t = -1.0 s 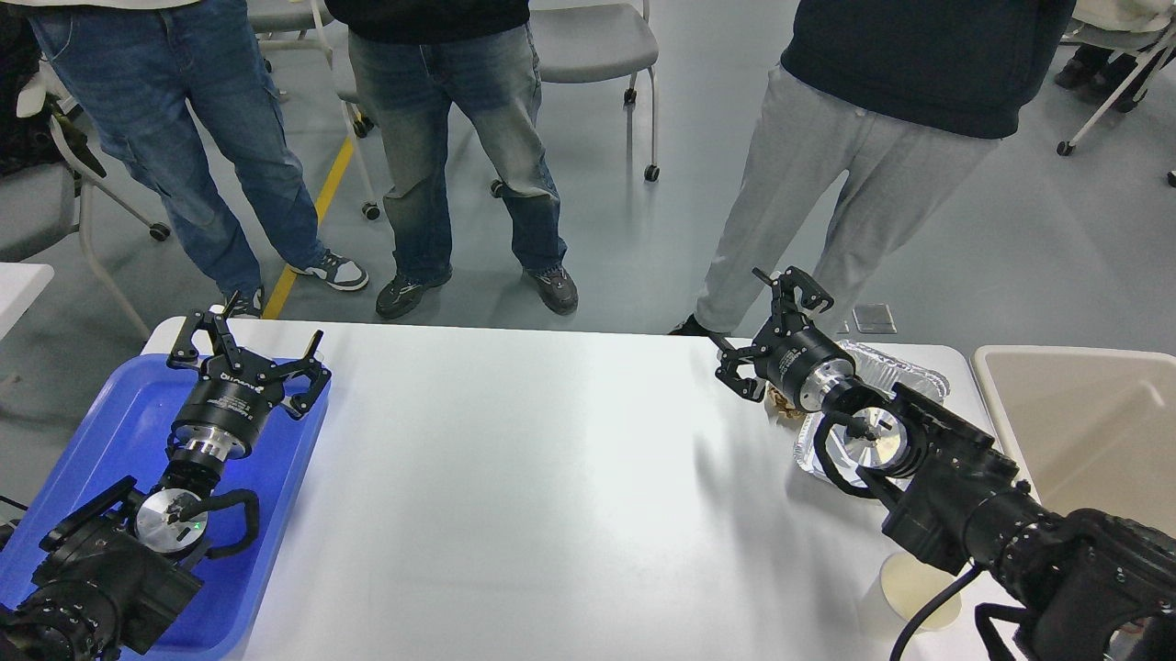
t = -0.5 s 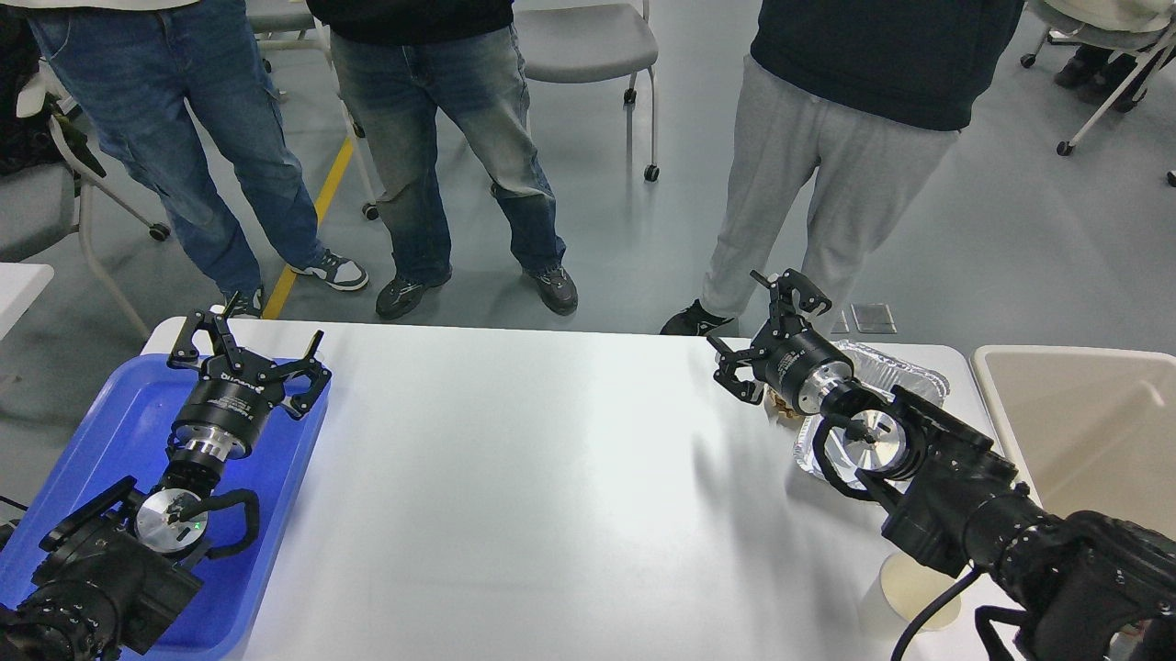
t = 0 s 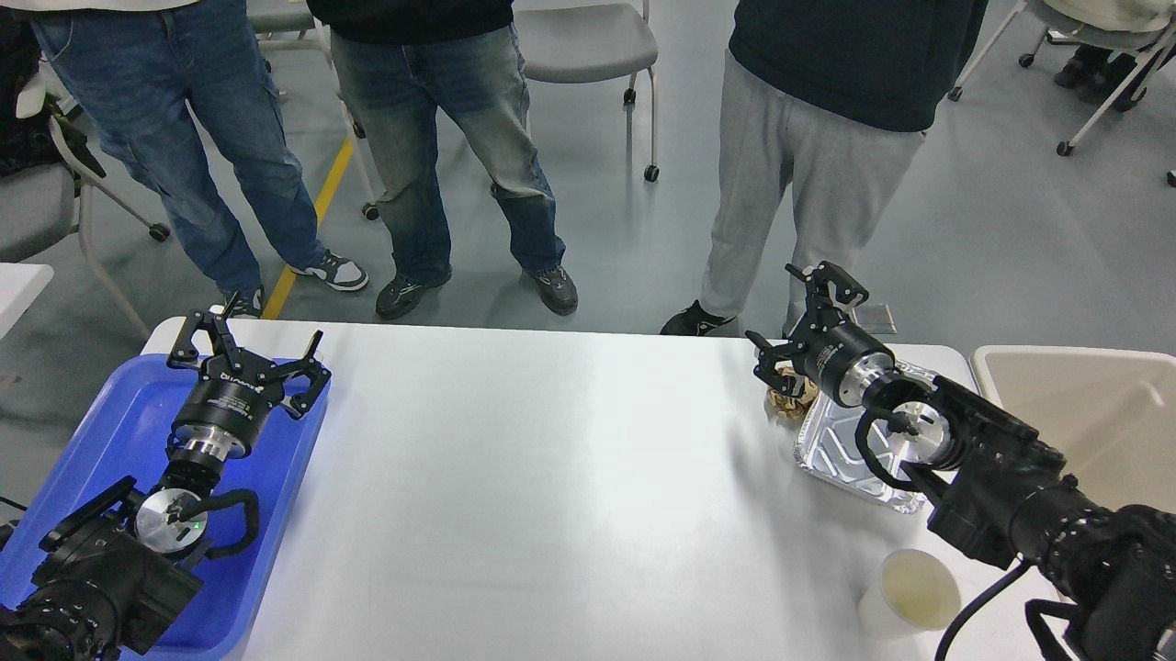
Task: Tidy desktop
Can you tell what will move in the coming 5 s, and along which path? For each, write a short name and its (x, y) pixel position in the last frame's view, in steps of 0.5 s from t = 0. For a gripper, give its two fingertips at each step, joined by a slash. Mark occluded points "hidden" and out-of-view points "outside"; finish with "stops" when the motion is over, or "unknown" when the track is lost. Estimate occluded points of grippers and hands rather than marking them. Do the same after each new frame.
white paper cup: (910, 597) (910, 597) (910, 597) (910, 597) (910, 597) (910, 597) (910, 597) (908, 597) (943, 580) (984, 552) (1046, 486)
robot's right gripper: (792, 267)/(753, 326) (901, 225)/(867, 294) (957, 274)/(958, 346) (920, 461)/(974, 494) (882, 521)/(941, 530) (893, 560)/(955, 560) (904, 572)/(959, 570) (924, 575)/(932, 575) (937, 586)/(937, 586) (962, 570)/(962, 570) (1053, 473)/(1053, 473)

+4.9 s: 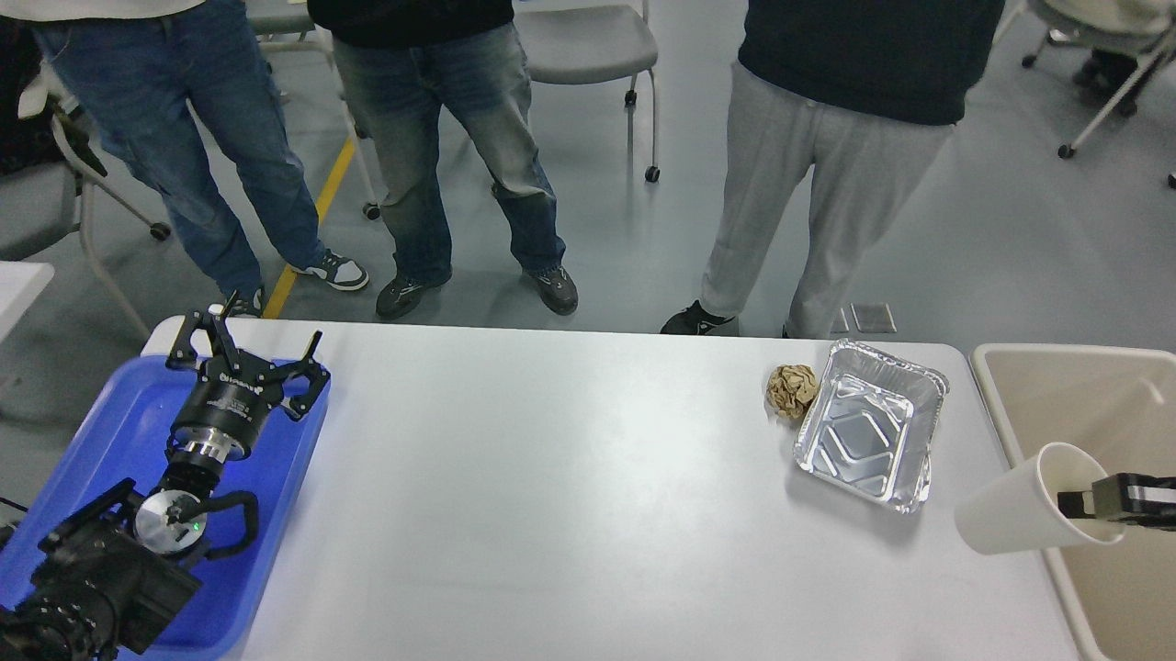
white paper cup: (1035, 501) (1129, 376) (1165, 294) (1174, 325) (1154, 410) (1143, 454) hidden hidden hidden hidden hidden
robot's right gripper: (1041, 489)/(1041, 489) (1174, 361)/(1174, 361) outside outside outside (1172, 497)/(1172, 497) outside/(1155, 552) outside outside/(1161, 340) (967, 133)/(901, 200) (743, 155)/(683, 218)

